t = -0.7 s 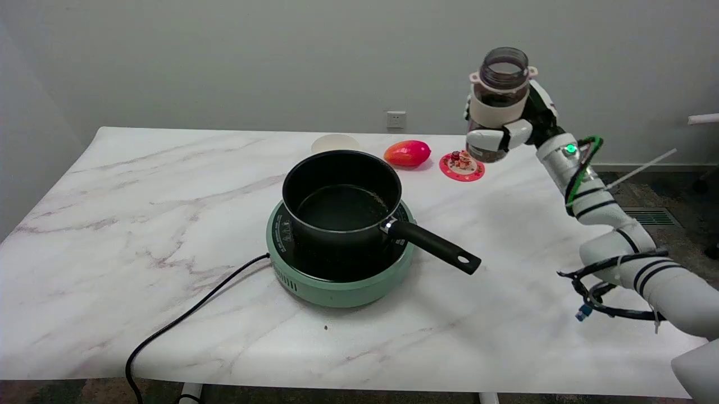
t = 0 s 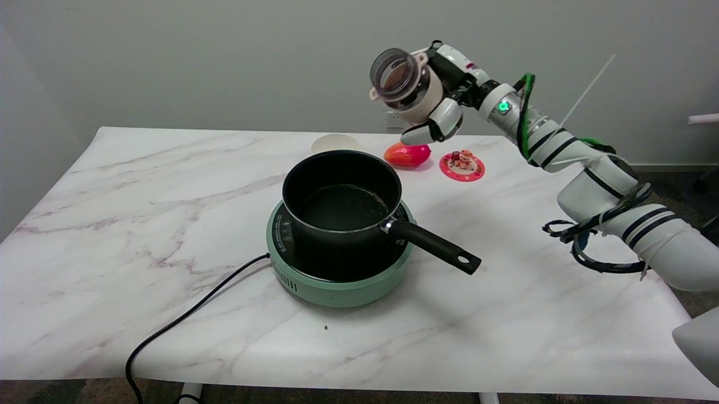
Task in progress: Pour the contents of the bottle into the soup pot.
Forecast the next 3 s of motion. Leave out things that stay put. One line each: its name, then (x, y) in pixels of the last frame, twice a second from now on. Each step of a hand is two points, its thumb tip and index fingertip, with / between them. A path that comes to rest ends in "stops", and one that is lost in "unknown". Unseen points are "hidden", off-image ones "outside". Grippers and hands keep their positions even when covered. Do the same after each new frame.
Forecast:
clear bottle with beige sleeve: (415, 95) (403, 118) (395, 129) (391, 123) (386, 123) (386, 126) (390, 129)
white five-fingered robot hand: (406, 138)/(402, 85) (410, 154)/(390, 101) (416, 161)/(381, 105) (415, 154)/(375, 98) (411, 153)/(369, 97) (413, 155)/(369, 100) (417, 158)/(371, 105)

